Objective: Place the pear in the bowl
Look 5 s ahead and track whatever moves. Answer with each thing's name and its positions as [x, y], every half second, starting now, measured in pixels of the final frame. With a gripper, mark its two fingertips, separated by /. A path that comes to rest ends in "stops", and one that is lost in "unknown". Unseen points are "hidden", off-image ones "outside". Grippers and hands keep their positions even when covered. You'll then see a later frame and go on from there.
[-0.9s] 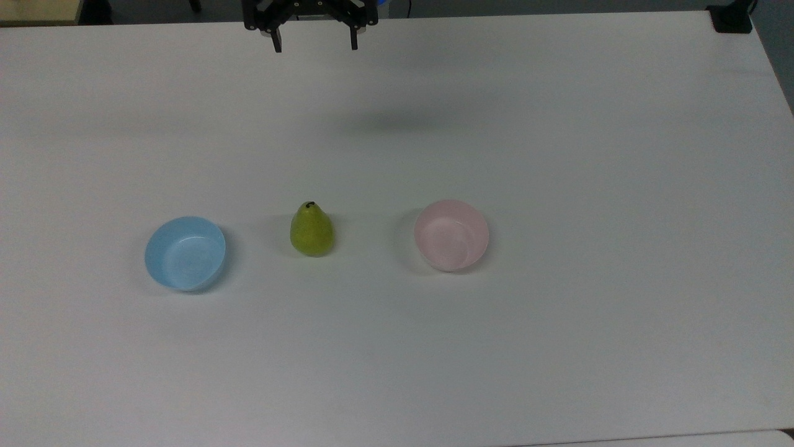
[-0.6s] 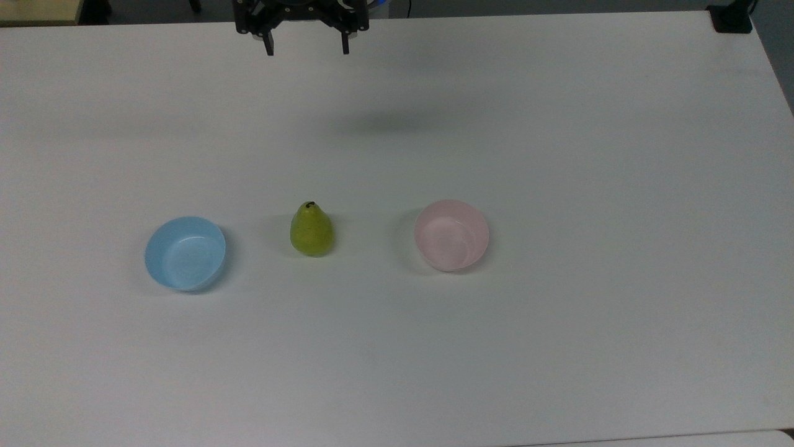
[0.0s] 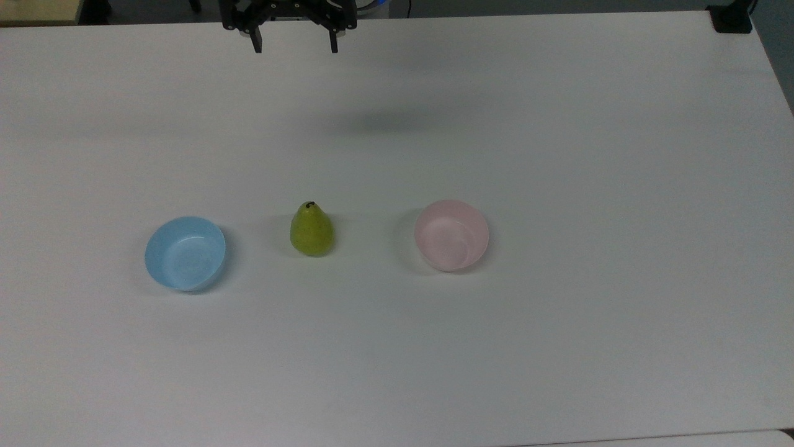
green pear: [313, 231] [313, 231] [313, 231] [313, 231] [313, 231] [313, 231] [313, 231] [313, 231] [310, 232] [307, 231] [371, 221]
gripper: [263, 48]/[332, 49] [255, 56]/[326, 57] [249, 57]/[320, 59] [248, 63]/[318, 65] [247, 64]/[318, 65] [255, 87]/[325, 88] [278, 166]/[343, 165] [281, 213]/[339, 207] [283, 225]/[326, 221] [287, 227]/[320, 224] [338, 213]/[375, 208]

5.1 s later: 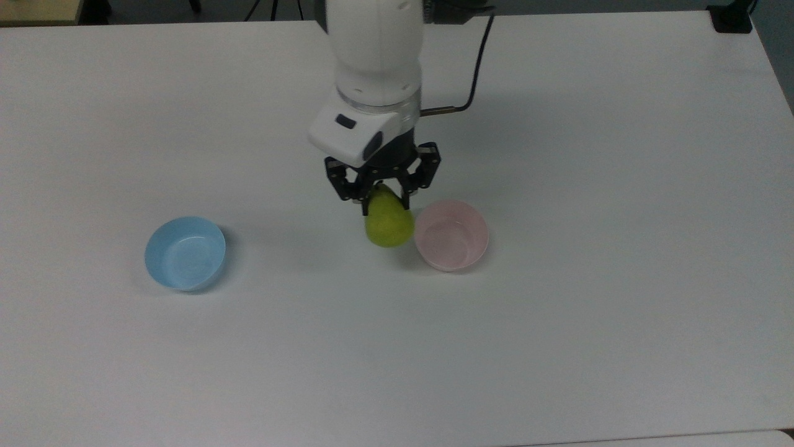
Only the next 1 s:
green pear: [388, 219] [440, 224] [460, 230]
gripper: [367, 212]/[403, 207] [446, 218]/[478, 211] [438, 223]/[476, 215]

